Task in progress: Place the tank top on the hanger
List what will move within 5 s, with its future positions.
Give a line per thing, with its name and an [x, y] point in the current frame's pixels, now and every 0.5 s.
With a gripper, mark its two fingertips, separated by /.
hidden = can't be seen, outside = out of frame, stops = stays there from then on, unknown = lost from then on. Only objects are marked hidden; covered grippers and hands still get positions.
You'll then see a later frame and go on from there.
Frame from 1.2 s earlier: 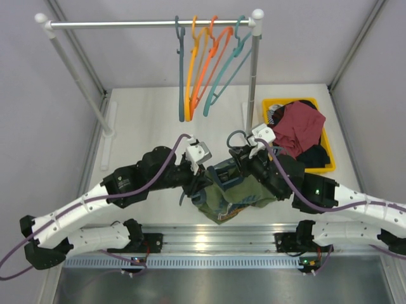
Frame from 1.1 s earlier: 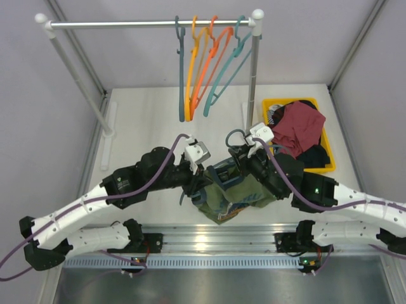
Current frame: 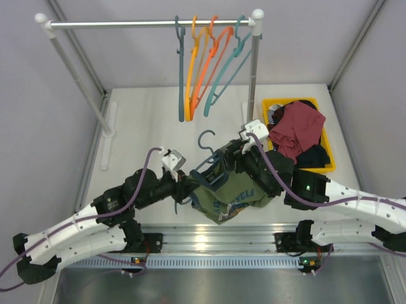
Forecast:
green printed tank top: [229, 186] [221, 183] [201, 174] [168, 145] [144, 122] [135, 113] [132, 112] [130, 112] stops
gray-blue plastic hanger: [213, 166] [200, 167] [168, 156] [136, 114] [113, 83] [105, 71] [99, 63] [94, 63] [94, 65] stops
robot's left gripper: [197, 181]/[199, 183] [183, 184]/[185, 185] [159, 169]/[162, 170] [133, 137]/[136, 136] [114, 107]/[117, 106] [103, 93]/[107, 92] [97, 81]/[101, 81] [91, 79]/[94, 79] [94, 83]/[97, 83] [90, 85]/[96, 84] [73, 86]/[88, 82]
robot's right gripper: [220, 148]/[235, 140] [223, 148]/[237, 141] [225, 146]/[238, 139] [223, 142]/[236, 135] [225, 138]/[237, 131] [222, 141]/[234, 133] [221, 142]/[232, 134] [217, 141]/[229, 133] [215, 142]/[227, 134] stops

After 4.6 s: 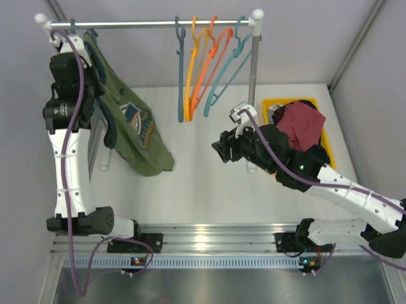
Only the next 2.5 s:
robot's left gripper: [85, 85]/[93, 83] [67, 87]/[85, 82] [66, 81]/[87, 76] [114, 98]/[130, 95] [160, 135]/[175, 135] [181, 166]/[193, 168]
robot's right gripper: [213, 143]/[224, 135] [212, 143]/[224, 135] [215, 144]/[227, 136] [226, 147]/[239, 138] [234, 152]/[248, 145] [238, 169]/[257, 162]

